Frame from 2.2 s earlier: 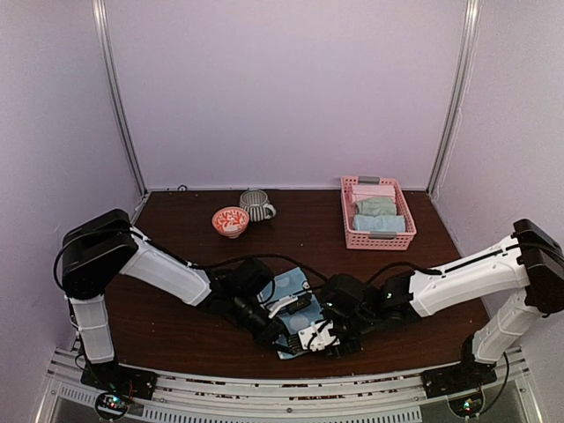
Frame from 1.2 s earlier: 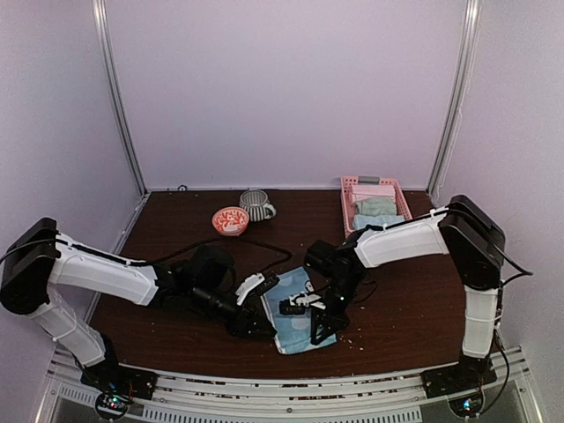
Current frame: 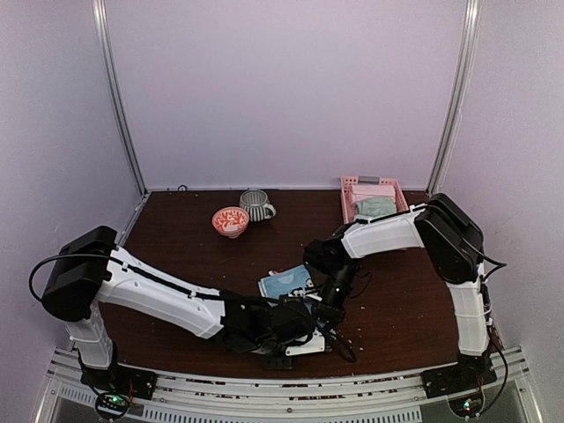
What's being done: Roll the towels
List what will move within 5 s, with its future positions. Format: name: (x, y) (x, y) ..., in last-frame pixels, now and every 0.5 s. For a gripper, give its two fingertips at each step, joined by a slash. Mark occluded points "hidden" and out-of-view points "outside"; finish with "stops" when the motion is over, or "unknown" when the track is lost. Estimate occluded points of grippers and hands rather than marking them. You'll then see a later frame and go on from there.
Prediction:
robot's left gripper: (294, 341)/(294, 356) (293, 343)/(293, 352) (292, 345)/(292, 346) (295, 345)/(295, 346) (300, 355)/(300, 356) (298, 355)/(298, 355) (295, 351)/(295, 351) (293, 341)/(293, 341) (283, 336)/(284, 337) (305, 309)/(310, 326) (296, 327)/(299, 344)
robot's right gripper: (315, 341)/(315, 340) (315, 341)/(315, 340) (340, 291)/(339, 289) (359, 315)/(357, 307) (335, 357)/(329, 344) (326, 352)/(320, 340) (323, 343)/(322, 341) (326, 342)/(325, 340) (328, 341)/(327, 341) (328, 333)/(329, 333) (328, 334)/(329, 333)

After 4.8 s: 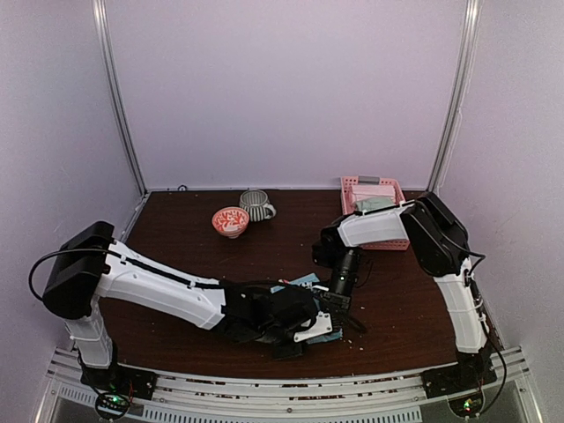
robot's left gripper: (303, 328)/(306, 345) (296, 327)/(298, 344) (303, 337)/(303, 354) (299, 333)/(300, 352) (299, 333)/(300, 348) (303, 337)/(303, 339) (305, 339)/(306, 340) (306, 343)/(306, 343) (306, 342)/(306, 342) (297, 332)/(302, 334) (259, 290)/(270, 302)
robot's right gripper: (328, 334)/(328, 333) (328, 334)/(328, 334) (328, 334)/(328, 334) (328, 335)/(328, 334) (328, 335)/(328, 334) (329, 316)/(329, 314) (368, 249)/(368, 244) (365, 318)/(360, 302) (329, 345)/(324, 327) (323, 341)/(322, 337) (322, 335)/(322, 334)

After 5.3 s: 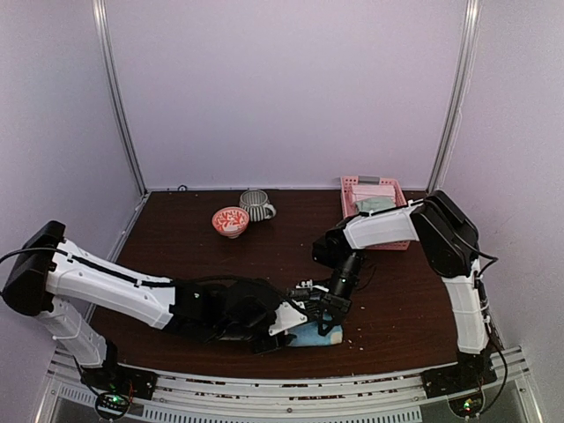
blue patterned towel: (312, 324) (313, 325) (317, 330) (322, 333) (325, 332) (324, 332) (323, 331) (325, 327) (329, 325) stops
robot's left gripper: (288, 316)/(293, 336) (303, 331)/(303, 345) (306, 344)/(306, 350) (316, 353)/(317, 357) (318, 354)/(318, 355) (317, 354)/(318, 355) (305, 341)/(310, 346) (269, 283)/(279, 295) (308, 316)/(310, 337) (318, 325)/(318, 340) (319, 330)/(319, 337)
robot's right gripper: (323, 335)/(323, 334) (324, 336)/(324, 335) (326, 332)/(326, 329) (349, 246)/(349, 239) (358, 298)/(352, 279) (343, 359)/(335, 337) (333, 351)/(331, 345) (335, 335)/(334, 331) (339, 332)/(338, 330) (340, 332)/(339, 330) (351, 307)/(349, 300)

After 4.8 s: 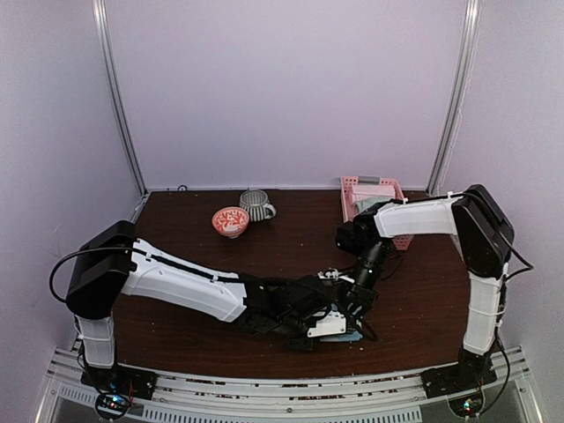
robot's left gripper: (319, 330)/(319, 338) (320, 332)/(320, 338) (322, 333)/(322, 339) (324, 338)/(324, 344) (323, 337)/(324, 341) (323, 336)/(324, 337) (321, 337)/(322, 338) (316, 332)/(319, 336) (273, 294)/(281, 306) (304, 316)/(308, 337) (314, 323)/(314, 340)
robot's right gripper: (345, 327)/(341, 321) (352, 307)/(354, 298) (329, 313)/(329, 312) (323, 317)/(323, 312) (334, 235)/(337, 225) (378, 280)/(373, 259) (352, 340)/(346, 315) (338, 338)/(336, 328) (334, 331)/(331, 325) (335, 328)/(333, 325) (338, 331)/(336, 329)

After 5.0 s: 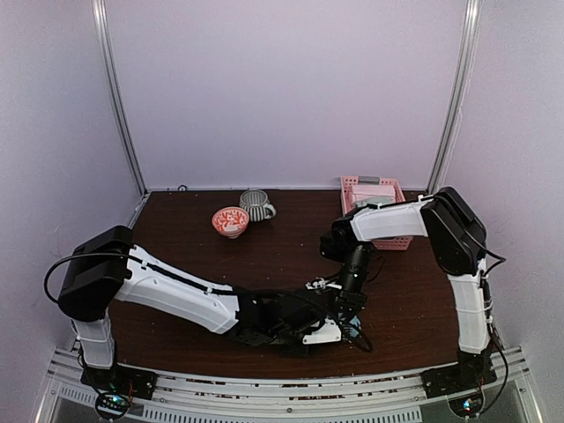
blue patterned towel: (331, 329) (332, 327) (333, 325) (333, 323) (333, 324) (333, 325) (328, 317) (351, 260) (378, 200) (380, 215) (379, 225)
robot's left gripper: (315, 324)/(315, 340) (318, 330)/(319, 336) (317, 330)/(319, 335) (317, 328)/(319, 331) (317, 327)/(319, 330) (317, 327)/(318, 330) (296, 300)/(303, 310) (259, 224)/(270, 237) (251, 231)/(263, 244) stops
robot's right gripper: (338, 331)/(337, 329) (341, 314)/(336, 306) (383, 213)/(383, 196) (369, 333)/(361, 317) (347, 333)/(343, 311) (337, 335)/(333, 313) (333, 320)/(331, 312) (358, 251)/(357, 242) (385, 202)/(386, 195) (382, 224)/(382, 218) (382, 236)/(382, 230)

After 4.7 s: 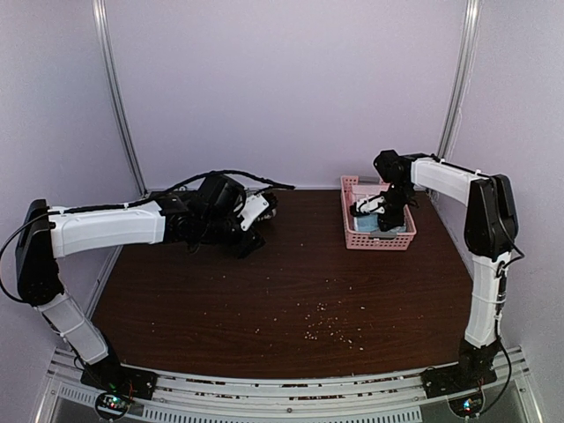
blue patterned towel: (381, 223) (377, 226) (377, 226) (379, 228) (380, 230) (382, 233) (382, 236) (382, 239) stops
pink plastic basket: (377, 214) (378, 216) (378, 215) (380, 217) (381, 220) (383, 222) (383, 225) (384, 228) stops
rolled pink towel: (373, 193) (374, 194) (374, 192) (376, 194) (378, 195) (380, 197) (381, 199) (384, 202) stops
rolled green towel: (375, 207) (375, 206) (376, 204) (378, 207) (380, 209) (381, 211) (383, 213) (384, 216) stops
robot's left gripper: (252, 230)/(263, 243) (252, 232)/(263, 246) (253, 235)/(264, 248) (253, 235)/(264, 249) (254, 236)/(265, 249) (255, 237)/(265, 251) (255, 239)/(266, 253) (256, 242)/(267, 255) (256, 243)/(266, 256) (255, 244)/(266, 258) (209, 190)/(239, 207)
robot's right gripper: (384, 229)/(384, 223) (380, 233)/(380, 227) (380, 232)/(381, 222) (385, 236)/(386, 220) (392, 241)/(392, 225) (388, 249)/(390, 225) (392, 245)/(393, 220) (389, 245)/(392, 220) (392, 244)/(398, 217) (392, 235)/(397, 208) (395, 162)/(425, 151)

